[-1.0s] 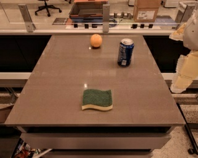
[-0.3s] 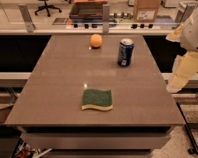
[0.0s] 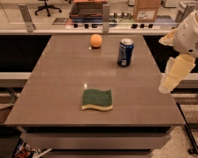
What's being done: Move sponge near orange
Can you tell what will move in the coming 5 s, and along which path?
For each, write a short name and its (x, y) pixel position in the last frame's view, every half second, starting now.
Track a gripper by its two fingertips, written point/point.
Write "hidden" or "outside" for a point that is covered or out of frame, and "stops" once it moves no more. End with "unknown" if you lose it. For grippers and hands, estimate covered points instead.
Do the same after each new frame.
green and yellow sponge: (97, 100) (97, 100) (97, 100) (97, 100) (97, 100) (97, 100) (97, 100) (97, 100) (97, 99) (96, 99) (95, 94)
robot gripper: (163, 91)/(159, 41) (147, 96)/(145, 50) (134, 103)/(135, 58) (123, 110)/(127, 65) (113, 118)/(121, 71) (106, 123)/(115, 76) (102, 123)/(110, 75) (99, 112)/(103, 84) (97, 108)/(100, 88) (97, 107)/(99, 88) (96, 102)/(99, 84)

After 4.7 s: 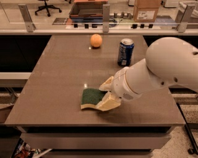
green and yellow sponge: (96, 99) (95, 91) (94, 84) (89, 73) (83, 61) (83, 59) (87, 57) (92, 57) (97, 57) (99, 57) (99, 57)
blue soda can: (126, 53) (126, 53) (126, 53) (126, 53) (126, 53) (126, 53) (126, 53) (126, 53) (128, 52) (130, 52) (130, 52)
robot gripper: (97, 107)/(99, 89) (95, 99)/(98, 81) (94, 90)/(97, 74) (88, 79)/(92, 65) (81, 67)/(86, 55) (79, 63)/(85, 52) (83, 62)/(89, 52) (89, 61)/(95, 52) (93, 61)/(100, 51) (96, 61)/(102, 51) (96, 61)/(102, 51)

